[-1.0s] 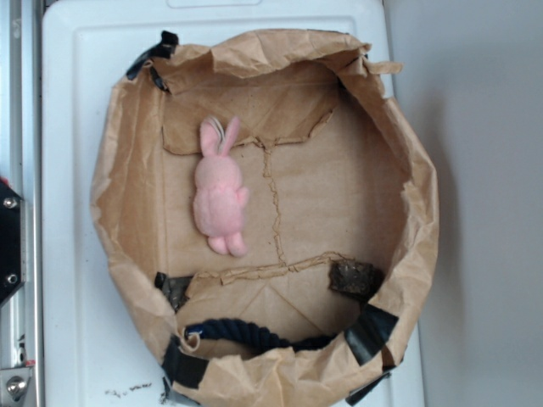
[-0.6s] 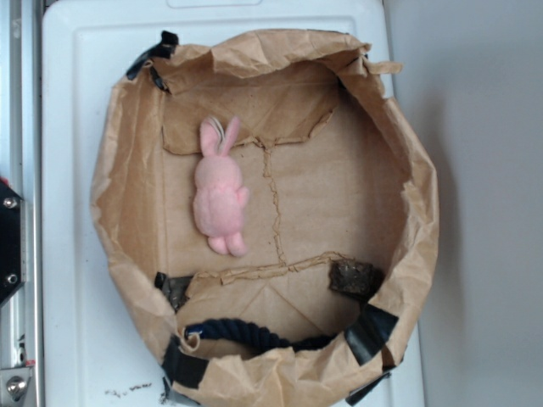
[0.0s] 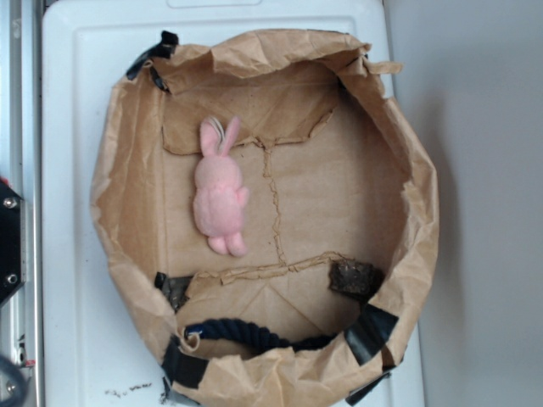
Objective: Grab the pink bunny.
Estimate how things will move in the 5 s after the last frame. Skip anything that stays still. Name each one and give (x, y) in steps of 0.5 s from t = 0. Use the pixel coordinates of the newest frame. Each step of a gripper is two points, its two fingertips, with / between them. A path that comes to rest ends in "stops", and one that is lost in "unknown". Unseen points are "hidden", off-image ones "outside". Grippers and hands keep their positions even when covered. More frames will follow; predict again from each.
black robot gripper: outside outside outside outside (222, 280)/(233, 174) (209, 262)/(247, 177) (196, 244)/(260, 181) (182, 226)/(273, 184) (183, 212)/(271, 178) (151, 227)/(250, 188) (150, 234)/(244, 193)

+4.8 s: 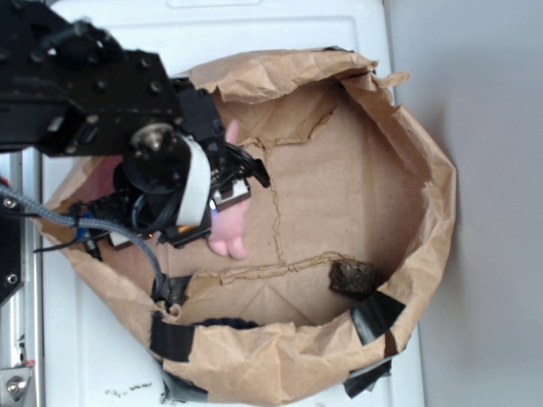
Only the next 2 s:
pink plush bunny: (221, 193) (223, 193) (220, 193) (221, 181) (221, 153)
black robot gripper: (132, 236)/(237, 194) (179, 231)/(255, 192) (200, 219)/(240, 195) (205, 211)/(244, 184) (209, 193)/(243, 163)

